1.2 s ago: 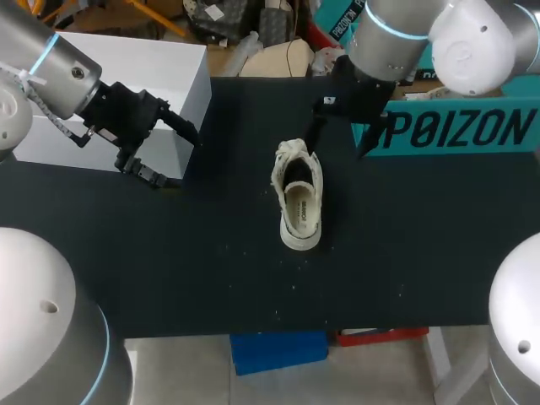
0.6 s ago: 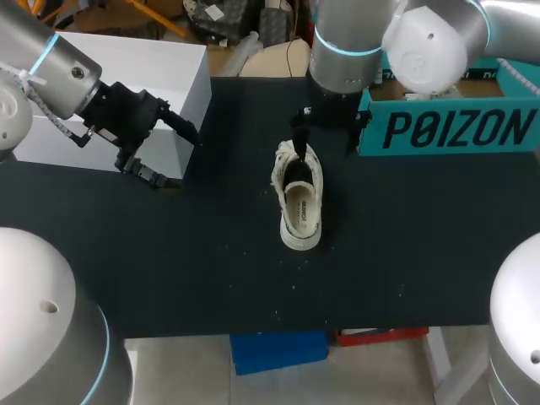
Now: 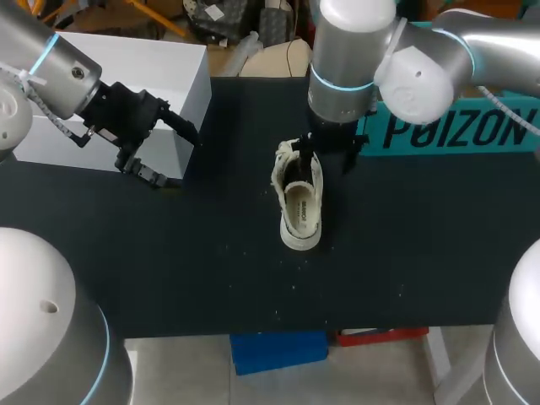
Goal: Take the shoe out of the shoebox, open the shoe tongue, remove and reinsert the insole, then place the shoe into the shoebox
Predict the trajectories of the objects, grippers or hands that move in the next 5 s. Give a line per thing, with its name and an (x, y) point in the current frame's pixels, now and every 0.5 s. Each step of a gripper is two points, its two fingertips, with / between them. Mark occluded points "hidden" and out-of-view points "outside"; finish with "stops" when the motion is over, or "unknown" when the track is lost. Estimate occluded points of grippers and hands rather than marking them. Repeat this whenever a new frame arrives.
black and white canvas sneaker: (298, 194) (298, 194) (300, 194) (313, 183) (337, 154) (370, 64) (380, 62) (380, 58) (425, 33) (456, 27) (455, 43)
robot's right gripper: (307, 176)/(336, 173) (315, 186)/(337, 184) (316, 195)/(332, 193) (320, 192)/(321, 191) (350, 148)/(351, 147) (377, 57)/(378, 56) (375, 52)/(375, 51) (373, 49)/(373, 47) (418, 12)/(418, 11) (453, 14)/(453, 13) (451, 31)/(451, 30)

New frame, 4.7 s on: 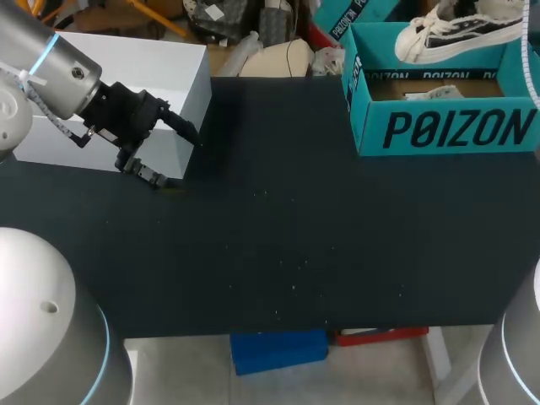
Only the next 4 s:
black and white canvas sneaker: (464, 30) (449, 52) (434, 73) (429, 80) stops
robot's right gripper: (457, 18)/(456, 17) (442, 42)/(442, 41) (428, 64)/(428, 63) (422, 76)/(422, 75) (422, 78)/(422, 70) (434, 56)/(434, 46) (412, 46)/(416, 27) (360, 67)/(376, 45) (313, 140)/(337, 115)

